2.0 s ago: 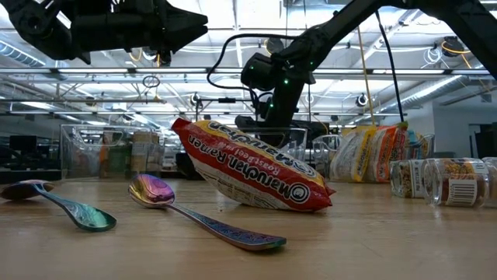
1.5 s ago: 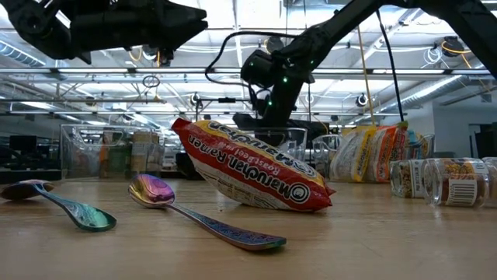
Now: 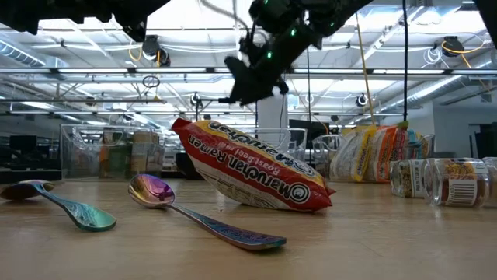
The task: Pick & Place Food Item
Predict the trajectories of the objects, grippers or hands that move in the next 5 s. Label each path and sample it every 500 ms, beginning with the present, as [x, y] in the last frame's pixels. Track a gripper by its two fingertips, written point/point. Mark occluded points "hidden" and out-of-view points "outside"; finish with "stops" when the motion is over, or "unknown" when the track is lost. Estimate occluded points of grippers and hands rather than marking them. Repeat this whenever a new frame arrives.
red and yellow ramen packet: [252, 167] [252, 167] [252, 167] [252, 167] [253, 168] [254, 168] [260, 166] [259, 156] [236, 143] [219, 126] [214, 107]
robot's left gripper: outside [167, 16]/[154, 3] [163, 39]/[150, 26] [156, 91]/[142, 74] [185, 133]/[181, 112] [202, 164]/[200, 144] [211, 150]/[211, 143] [227, 117]/[226, 117] [214, 107]/[214, 107] [206, 94]/[206, 94] [206, 77]/[206, 77]
robot's right gripper: [233, 105]/[243, 107] [260, 43]/[267, 54] [257, 65]/[258, 72] [234, 77]/[234, 83] [251, 92]/[248, 94] [251, 92]/[247, 94] [251, 92]/[247, 94] [252, 91]/[247, 93] [234, 14]/[241, 36] [241, 25]/[245, 42] [243, 37]/[245, 48]

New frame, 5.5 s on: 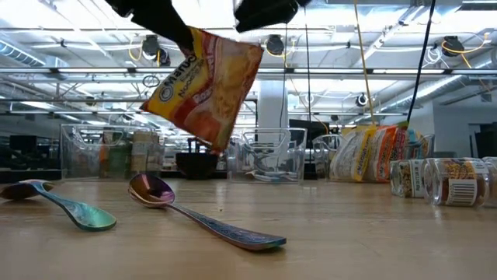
red and yellow ramen packet: [209, 87] [212, 79] [214, 73] [213, 71] [212, 68] [228, 59] [271, 40] [312, 53] [337, 85] [340, 115] [330, 134]
robot's left gripper: [198, 48]/[198, 48] [206, 36]/[206, 36] [211, 31]/[211, 31] [215, 32]/[215, 32] [219, 30]/[220, 29] outside outside [144, 6]/outside [160, 3]/outside outside outside
robot's right gripper: [239, 21]/[241, 33] [227, 31]/[231, 45] [225, 27]/[228, 41] [230, 38]/[230, 39] [231, 40]/[231, 40] [243, 35]/[243, 35] [270, 8]/[270, 8] [312, 23]/[312, 23] [339, 58]/[339, 58] [345, 88]/[345, 88] [333, 106]/[333, 106]

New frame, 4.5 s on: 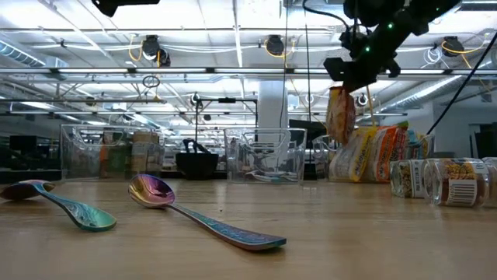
red and yellow ramen packet: [340, 115] [330, 134] [332, 143] [334, 153] stops
robot's left gripper: outside outside outside outside outside outside [156, 13]/outside [157, 15]/[146, 2] [155, 46]/[139, 29] outside outside
robot's right gripper: [345, 88]/[345, 88] [333, 106]/[333, 106] [331, 127]/[331, 127] [342, 135]/[342, 135] [338, 131]/[344, 131] [330, 87]/[340, 91] [311, 19]/[312, 34] outside/[254, 14] outside/[213, 0] outside [133, 28]/[169, 56]

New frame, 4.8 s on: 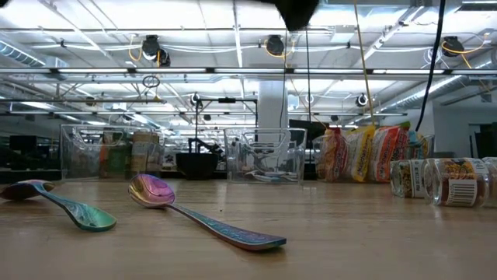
robot's right gripper: outside [143, 103]/[174, 117] [184, 170]/[208, 174] [182, 177]/[204, 179] [217, 202]/[232, 196] [195, 193]/[209, 188] [188, 182]/[201, 178] [154, 159]/[168, 162] [144, 155]/[158, 163] [151, 182]/[164, 186] [160, 187]/[161, 187]

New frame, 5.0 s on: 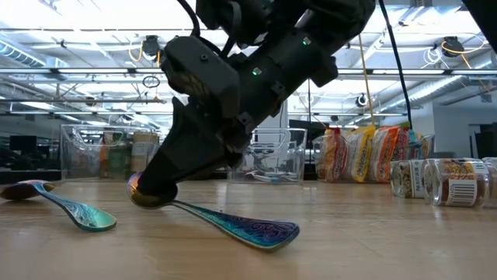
iridescent metal spoon: [211, 215] [216, 200] [218, 140] [248, 65] [268, 88] [272, 130] [273, 156] [270, 168] [269, 173] stops
robot's left gripper: outside outside outside outside outside [148, 9]/outside [146, 17]/outside [147, 18]/outside [147, 24]/[125, 2] [166, 39]/[156, 24] [193, 42]/[189, 38]
robot's right gripper: [160, 187]/[161, 187] [162, 175]/[163, 175] [175, 104]/[175, 104] [229, 50]/[229, 50] [260, 74]/[260, 74] [265, 114]/[265, 114] [269, 147]/[269, 147] [271, 154]/[271, 154] [266, 149]/[270, 149] [255, 81]/[258, 83] outside

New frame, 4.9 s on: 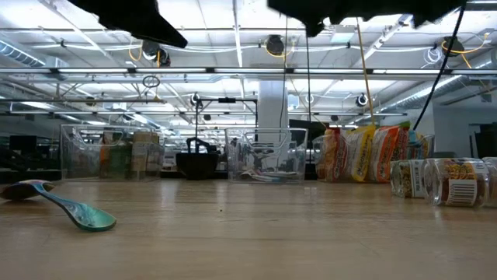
spice jar with orange label: [464, 182] [464, 182] [464, 182] [464, 182] [464, 182] [464, 182] [464, 182] [464, 182] [464, 182] [453, 175] [413, 138]
robot's left gripper: [187, 45]/[182, 40] [206, 17]/[202, 1] [203, 7]/outside [192, 16]/outside [98, 89]/[79, 58] [70, 56]/[38, 10] [90, 58]/[61, 20] [122, 68]/[100, 43] [138, 73]/[120, 54] [138, 73]/[120, 55] [169, 49]/[160, 23]
robot's right gripper: [264, 3]/[262, 12] outside/[284, 8] [268, 26]/[258, 32] [248, 33]/[234, 37] [239, 48]/[223, 55] [246, 66]/[231, 70] [353, 71]/[328, 84] [417, 118]/[393, 130] [457, 152]/[435, 164] [456, 195]/[434, 194] [440, 190]/[420, 188]

